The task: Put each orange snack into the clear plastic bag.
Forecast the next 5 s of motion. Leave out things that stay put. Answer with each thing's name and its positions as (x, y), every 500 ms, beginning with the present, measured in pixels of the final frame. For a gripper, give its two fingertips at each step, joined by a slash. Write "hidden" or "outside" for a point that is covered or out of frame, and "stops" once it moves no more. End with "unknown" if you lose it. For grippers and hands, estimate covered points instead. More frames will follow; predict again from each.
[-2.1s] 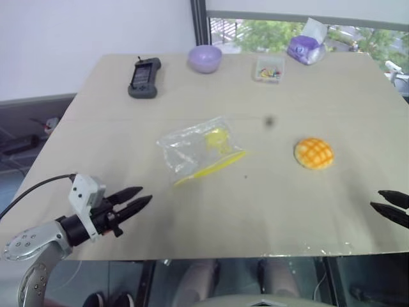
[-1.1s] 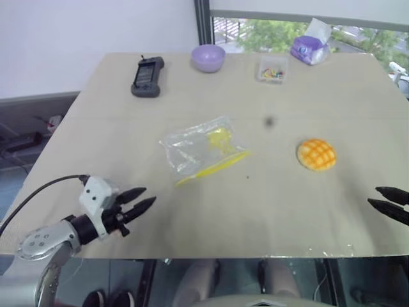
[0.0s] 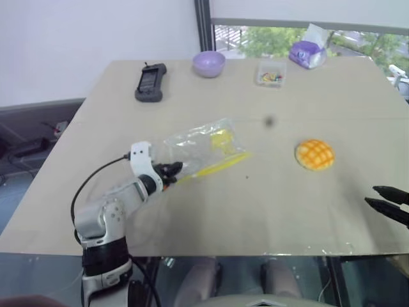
clear plastic bag with yellow zipper: (204, 151) (206, 151) (212, 152) (248, 157) (248, 151) (246, 145) (242, 144) (238, 143) (235, 141) (223, 138) (218, 136)
left gripper: (182, 163)/(181, 168) (184, 159)/(184, 171) (184, 160)/(192, 168) (214, 158)/(216, 159) (218, 150)/(220, 151) (220, 143)/(222, 145) (220, 144)/(222, 145) (217, 145)/(219, 146) (211, 147)/(214, 151) (213, 152)/(221, 167) (208, 152)/(216, 168)
right gripper: (373, 187)/(364, 198) (369, 182)/(361, 194) (354, 176)/(348, 192) (343, 173)/(336, 188) (311, 162)/(305, 176) (285, 152)/(278, 165) (276, 147)/(271, 159) (271, 150)/(271, 153) (274, 137)/(274, 140) (259, 137)/(259, 141) (253, 138)/(253, 141)

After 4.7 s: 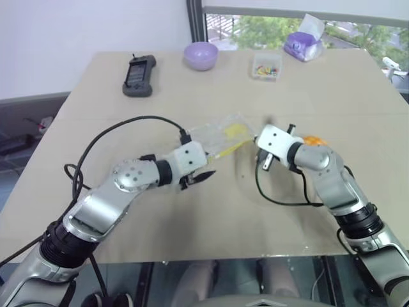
clear plastic bag with yellow zipper: (220, 138) (217, 136) (214, 133) (212, 133) (213, 132) (217, 130) (220, 130) (221, 130) (220, 130) (220, 131) (221, 134)
left gripper: (208, 154)/(216, 171) (207, 150)/(216, 167) (204, 144)/(212, 161) (202, 143)/(209, 154) (204, 145)/(208, 149) (207, 145)/(209, 147) (209, 145)/(211, 147) (210, 146)/(212, 148) (210, 146)/(212, 148) (211, 147)/(213, 149) (215, 147)/(217, 149)
right gripper: (254, 138)/(254, 141) (253, 138)/(253, 141) (248, 137)/(248, 140) (245, 136)/(245, 139) (243, 137)/(242, 141) (236, 140)/(234, 144) (231, 140)/(228, 144) (228, 140)/(226, 143) (225, 140)/(224, 143) (226, 143)/(225, 145) (230, 144)/(229, 147)

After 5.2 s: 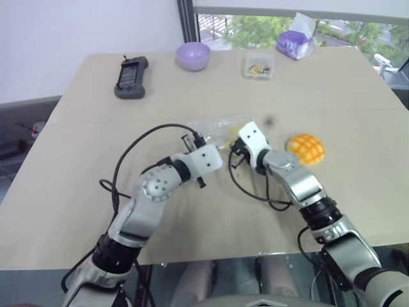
clear plastic bag with yellow zipper: (221, 136) (223, 135) (228, 123) (231, 120) (232, 119) (233, 121) (235, 122) (235, 122) (236, 119) (232, 118) (237, 120)
round orange bun: (306, 149) (306, 149) (306, 149) (307, 153) (301, 159) (287, 150) (273, 140) (263, 138) (260, 135) (260, 137) (261, 129)
left gripper: (217, 146)/(219, 148) (218, 143)/(220, 145) (213, 131)/(215, 133) (217, 128)/(218, 130) (217, 128)/(219, 130) (220, 129)/(222, 131) (224, 130)/(225, 131) (228, 130)/(230, 132) (230, 129)/(232, 131) (235, 133)/(237, 135) (239, 143)/(241, 145)
right gripper: (233, 144)/(231, 147) (242, 128)/(234, 149) (261, 119)/(248, 142) (307, 147)/(297, 150) (296, 158)/(290, 157) (283, 147)/(278, 148) (270, 137)/(267, 138) (261, 133)/(259, 135) (258, 131)/(256, 132) (261, 131)/(258, 133) (262, 122)/(259, 124)

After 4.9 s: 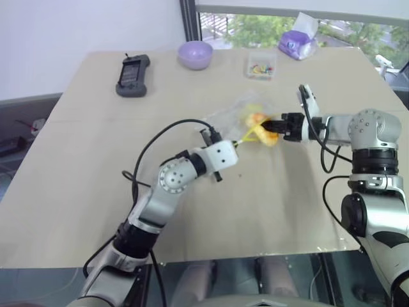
clear plastic bag with yellow zipper: (238, 119) (236, 123) (236, 120) (241, 127) (249, 131) (252, 130) (253, 128) (254, 128) (256, 127) (260, 121) (262, 125)
round orange bun: (262, 129) (259, 127) (248, 119) (243, 128) (248, 134) (251, 134) (251, 132) (253, 130) (255, 128) (262, 121) (265, 127)
left gripper: (236, 142)/(238, 144) (249, 148)/(251, 150) (256, 146)/(258, 148) (256, 140)/(258, 142) (252, 133)/(253, 135) (248, 128)/(250, 130) (246, 126)/(247, 128) (243, 126)/(245, 128) (241, 125)/(242, 127) (235, 116)/(237, 118) (238, 121)/(240, 123)
right gripper: (263, 123)/(260, 125) (257, 121)/(254, 123) (247, 116)/(245, 118) (246, 120)/(244, 126) (270, 130)/(263, 139) (293, 133)/(283, 147) (293, 131)/(284, 140) (289, 127)/(283, 134) (285, 124)/(282, 128) (287, 106)/(286, 111) (275, 112)/(274, 123)

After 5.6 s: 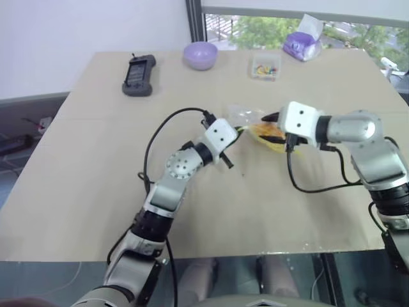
clear plastic bag with yellow zipper: (263, 130) (261, 131) (260, 132) (258, 132) (258, 132) (259, 132) (262, 131) (262, 131) (258, 130) (253, 130) (260, 134)
round orange bun: (268, 134) (268, 135) (267, 135) (265, 135) (265, 135) (266, 135) (268, 135) (268, 135) (264, 134) (258, 135) (264, 136)
left gripper: (242, 127)/(244, 129) (245, 130)/(247, 132) (246, 134)/(247, 136) (246, 135)/(247, 137) (246, 135)/(247, 137) (246, 133)/(247, 135) (246, 129)/(247, 132) (247, 129)/(248, 131) (242, 127)/(243, 130) (229, 127)/(231, 130) (239, 133)/(241, 136)
right gripper: (261, 119)/(259, 136) (252, 124)/(250, 138) (248, 126)/(246, 136) (245, 129)/(245, 137) (245, 132)/(245, 135) (247, 131)/(247, 135) (251, 129)/(252, 133) (252, 128)/(253, 132) (258, 123)/(259, 131) (259, 117)/(258, 139) (246, 122)/(243, 143)

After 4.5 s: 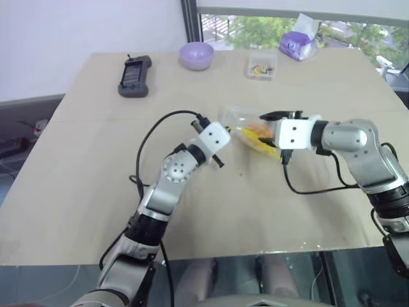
clear plastic bag with yellow zipper: (253, 130) (260, 134) (257, 132) (259, 132) (259, 132) (261, 133) (261, 132) (261, 132) (256, 131) (256, 129) (256, 125)
left gripper: (229, 127)/(231, 130) (239, 133)/(241, 136) (238, 131)/(240, 134) (241, 134)/(242, 136) (242, 134)/(243, 136) (243, 133)/(244, 136) (243, 133)/(244, 136) (242, 132)/(243, 134) (236, 129)/(237, 132) (228, 126)/(229, 129) (227, 121)/(229, 123)
right gripper: (259, 117)/(258, 139) (246, 122)/(243, 143) (243, 130)/(242, 133) (243, 130)/(243, 134) (245, 130)/(244, 134) (246, 125)/(244, 141) (246, 130)/(245, 134) (246, 131)/(246, 134) (255, 135)/(254, 139) (276, 140)/(275, 144) (287, 136)/(286, 141)

